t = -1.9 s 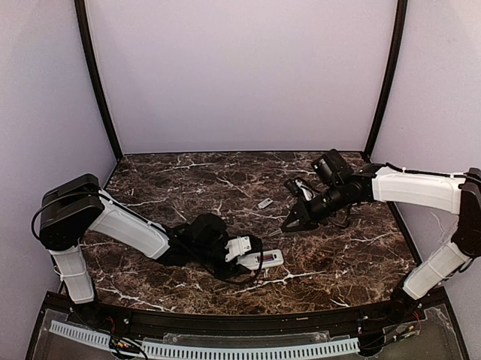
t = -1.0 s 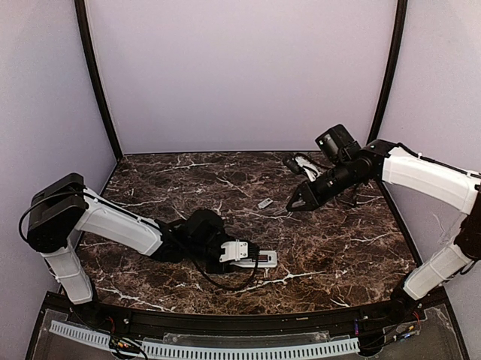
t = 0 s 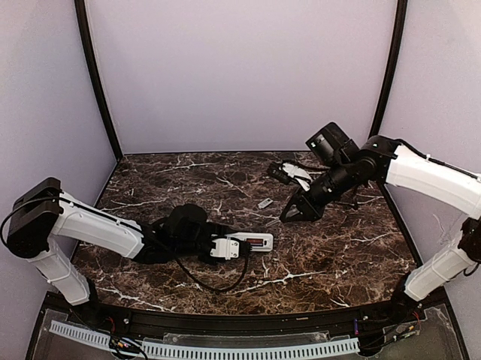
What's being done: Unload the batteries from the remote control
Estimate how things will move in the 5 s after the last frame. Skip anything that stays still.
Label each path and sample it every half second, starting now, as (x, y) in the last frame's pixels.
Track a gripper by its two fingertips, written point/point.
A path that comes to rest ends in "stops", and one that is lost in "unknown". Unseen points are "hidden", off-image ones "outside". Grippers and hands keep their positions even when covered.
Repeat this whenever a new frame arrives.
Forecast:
white remote control: (249, 241) (250, 245) (250, 246) (249, 248) (249, 249) (249, 255) (249, 258) stops
thin clear-handled screwdriver: (282, 218) (274, 229) (275, 235) (272, 238) (270, 242) (268, 247) (266, 250) (265, 253) stops
small purple battery: (255, 242) (256, 245) (255, 247) (255, 249) (255, 250) (254, 256) (253, 260) (252, 262) stops
robot's left gripper: (237, 233)/(236, 250) (237, 235)/(235, 252) (237, 236)/(235, 253) (237, 238)/(234, 255) (237, 238)/(234, 255) (236, 241)/(233, 258) (236, 245)/(232, 262) (235, 247)/(231, 263) stops
robot's right gripper: (281, 219)/(283, 217) (275, 230)/(277, 228) (276, 235)/(277, 232) (272, 238)/(273, 235) (270, 242)/(271, 240) (268, 247)/(269, 244) (265, 252)/(266, 250) (265, 254)/(266, 251) (266, 255)/(267, 253) (267, 257)/(269, 256) (268, 257)/(270, 257)

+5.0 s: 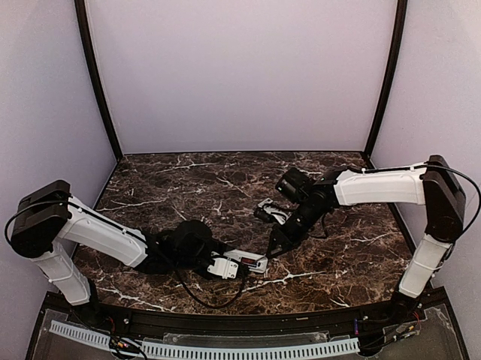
white remote control: (246, 260) (246, 258) (249, 252) (249, 249) (249, 246) (243, 231) (230, 204) (220, 187) hidden hidden hidden
thin clear-handled screwdriver: (268, 255) (267, 254) (265, 246) (267, 239) (270, 232) (278, 215) (297, 193) (309, 184) (308, 187) stops
small purple battery: (250, 262) (261, 270) (315, 301) (337, 293) (351, 288) (362, 283) (368, 279) (368, 279) (365, 281) stops
robot's left gripper: (233, 248)/(229, 264) (233, 246)/(230, 262) (236, 241)/(233, 256) (236, 239)/(234, 255) (235, 237)/(234, 253) (228, 222)/(231, 239) (214, 201)/(224, 215) (195, 198)/(209, 204) (193, 216)/(208, 218) (194, 222)/(209, 223) (191, 223)/(214, 225)
robot's right gripper: (268, 257)/(270, 257) (266, 256)/(268, 256) (265, 248)/(267, 248) (267, 240)/(269, 239) (271, 233)/(273, 233) (278, 216)/(280, 216) (298, 187)/(300, 187) (307, 186)/(309, 186) (305, 189)/(307, 189) stops

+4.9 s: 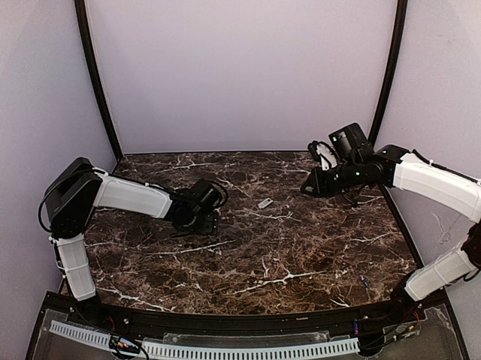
thin clear-handled screwdriver: (307, 189) (305, 191) (295, 195) (277, 210) (264, 219) (256, 223) (254, 223) (253, 223) (251, 221) (241, 213) (213, 197)
robot's left gripper: (191, 223)/(214, 225) (189, 208)/(216, 214) (190, 194)/(214, 206) (216, 200)/(234, 223) (232, 209)/(241, 239) (240, 214)/(246, 241) (246, 220)/(250, 235) (248, 226)/(249, 228) (248, 226)/(248, 228) (237, 220)/(238, 222) (204, 207)/(206, 208)
robot's right gripper: (302, 190)/(305, 190) (302, 192)/(304, 192) (293, 196)/(295, 196) (276, 212)/(277, 212) (262, 220)/(264, 220) (255, 225)/(257, 225) (254, 226)/(256, 225) (253, 225)/(254, 224) (250, 224)/(258, 223) (251, 206)/(267, 201) (265, 189)/(282, 184)

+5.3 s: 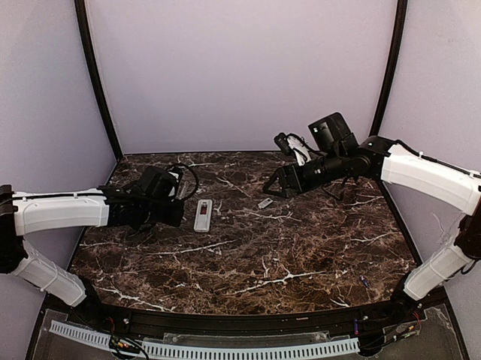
thin clear-handled screwdriver: (181, 193) hidden hidden hidden (177, 232) stops
robot's left gripper: (178, 208)/(179, 208) (171, 225)/(173, 225) (175, 234)/(177, 233) (176, 238)/(179, 237) (173, 237)/(187, 235) (162, 227)/(186, 223) (143, 209)/(172, 208) (119, 197)/(147, 199) (112, 193)/(137, 195) (109, 194)/(131, 196) (110, 199)/(133, 200)
robot's right gripper: (264, 190)/(282, 185) (264, 192)/(282, 187) (264, 194)/(281, 189) (264, 196)/(281, 191) (264, 196)/(281, 191) (263, 195)/(281, 190) (264, 192)/(286, 187) (297, 176)/(325, 175) (327, 174)/(355, 172) (340, 176)/(368, 175) (346, 183)/(372, 180)

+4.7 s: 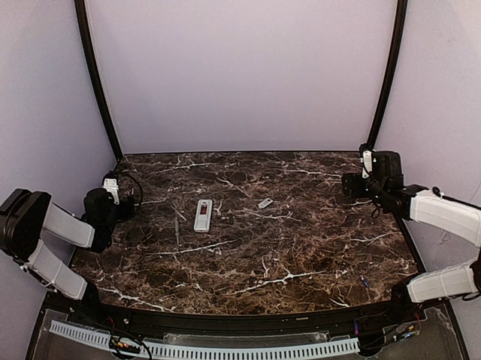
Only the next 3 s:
robot's right gripper: (343, 178)/(371, 177) (349, 188)/(375, 183) (354, 192)/(379, 188) stops

